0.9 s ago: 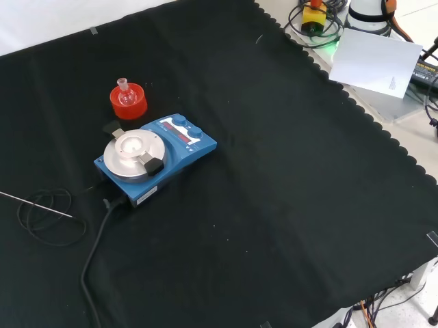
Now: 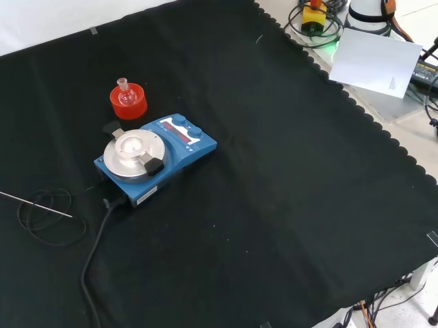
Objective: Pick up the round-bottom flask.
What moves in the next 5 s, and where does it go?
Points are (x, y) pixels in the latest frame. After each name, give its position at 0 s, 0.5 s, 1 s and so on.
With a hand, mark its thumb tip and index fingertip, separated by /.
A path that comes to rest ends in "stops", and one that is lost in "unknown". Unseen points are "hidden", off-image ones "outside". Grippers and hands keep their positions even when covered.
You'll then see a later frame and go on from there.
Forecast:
white robot hand: outside outside outside outside (150, 17)/(115, 7) (146, 28)/(113, 17) (143, 39)/(110, 28) (140, 51)/(109, 41) (139, 65)/(109, 54) (137, 74)/(109, 65) (136, 80)/(110, 71)

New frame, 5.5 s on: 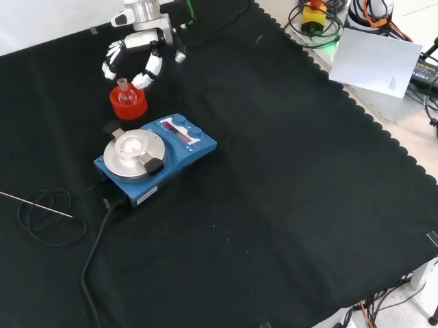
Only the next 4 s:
small glass round-bottom flask: (126, 93) (126, 93) (126, 93) (126, 93) (126, 93) (126, 93) (127, 94) (125, 88) (123, 81)
white robot hand: (136, 85)/(111, 77) (134, 87)/(114, 81) (132, 87)/(112, 80) (132, 87)/(113, 81) (131, 88)/(115, 83) (130, 88)/(116, 84) (130, 89)/(119, 84) (130, 84)/(118, 78) (129, 77)/(116, 71)

